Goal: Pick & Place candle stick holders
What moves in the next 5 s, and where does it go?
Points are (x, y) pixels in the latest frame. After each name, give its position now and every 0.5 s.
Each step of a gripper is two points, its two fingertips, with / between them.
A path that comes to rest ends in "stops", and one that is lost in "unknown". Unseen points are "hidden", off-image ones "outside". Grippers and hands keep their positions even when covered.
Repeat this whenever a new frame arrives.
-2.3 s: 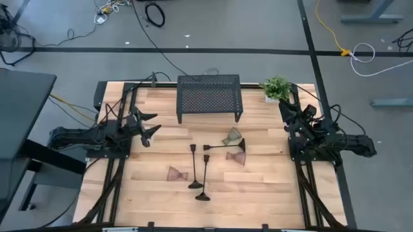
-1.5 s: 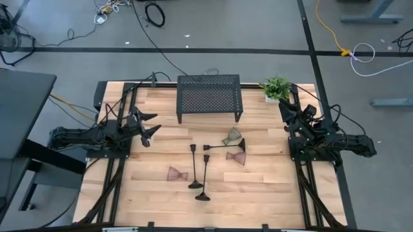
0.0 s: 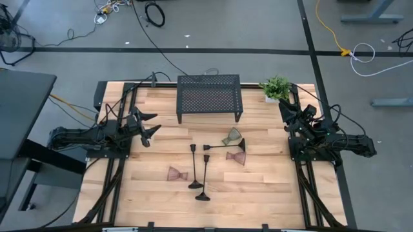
robot's right gripper: (279, 102)/(280, 99) (279, 102)/(280, 99) (279, 102)/(280, 99) (279, 102)/(280, 99) (286, 100)/(284, 97) (241, 116)/(242, 110) (224, 126)/(225, 119) (228, 130)/(227, 122) (229, 138)/(227, 132) stops

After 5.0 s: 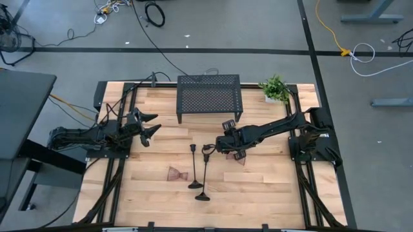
green glass candle holder: hidden hidden hidden hidden hidden hidden hidden hidden (202, 126) (199, 110) (200, 93)
black metal candlestick: (226, 146) (226, 146) (226, 147) (226, 147) (227, 154) (227, 153) (229, 153) (229, 150) stops
robot's right gripper: (230, 141)/(228, 135) (230, 142)/(228, 136) (227, 143)/(225, 138) (227, 145)/(225, 139) (228, 153)/(226, 146) (227, 150)/(227, 145) (226, 144)/(226, 140) (208, 139)/(208, 134) (192, 123)/(194, 118) (191, 104)/(194, 99) (195, 90)/(198, 86)

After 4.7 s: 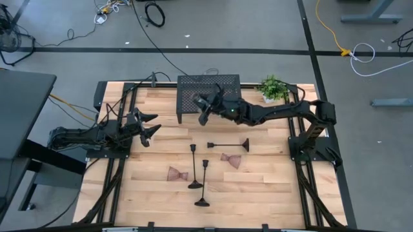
green glass candle holder: (198, 103) (201, 87) (206, 76) (204, 77) (203, 79) (204, 79) stops
robot's right gripper: (194, 99)/(197, 95) (197, 85)/(199, 82) (204, 71)/(206, 68) (201, 74)/(203, 71) (201, 75)/(203, 73) (203, 74)/(205, 71) (203, 74)/(205, 72) (202, 77)/(206, 73) (202, 77)/(206, 73) (201, 75)/(205, 71) (202, 72)/(206, 67)

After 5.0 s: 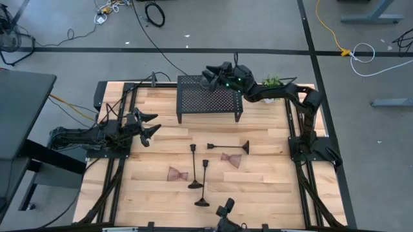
robot's right gripper: (202, 72)/(206, 67) (208, 66)/(213, 61) (228, 70)/(233, 62) (236, 117)/(235, 108) (226, 162)/(225, 152) (215, 179)/(215, 170) (215, 177)/(215, 170) (224, 164)/(225, 156) (225, 162)/(228, 153) (227, 163)/(229, 155) (228, 164)/(229, 159)

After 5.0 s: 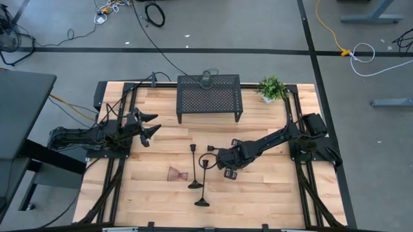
robot's right gripper: (228, 164)/(229, 159) (220, 162)/(221, 157) (214, 148)/(215, 142) (211, 110)/(214, 104) (206, 87)/(210, 82) (216, 76)/(219, 71) (219, 74)/(221, 70) (223, 71)/(226, 68) (231, 72)/(234, 69) (224, 71)/(226, 68) (225, 70)/(228, 68)

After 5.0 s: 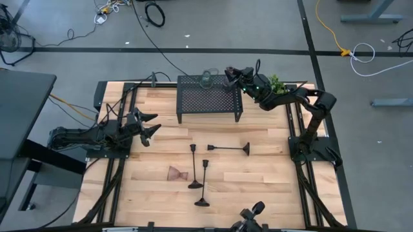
robot's left gripper: (159, 115)/(162, 125) (159, 115)/(162, 125) (159, 115)/(162, 125) (159, 115)/(162, 125) (159, 115)/(162, 125) (159, 115)/(162, 125) (161, 121)/(162, 130) (164, 133)/(164, 142) (170, 151)/(169, 161) (176, 164)/(174, 174) (179, 169)/(177, 179)
robot's right gripper: (225, 70)/(228, 68) (224, 71)/(229, 68) (222, 73)/(226, 70) (222, 73)/(226, 70) (220, 75)/(227, 70) (223, 71)/(229, 65) (221, 84)/(224, 75) (218, 116)/(217, 105) (216, 137)/(215, 125) (217, 146)/(215, 133) (217, 149)/(215, 136)

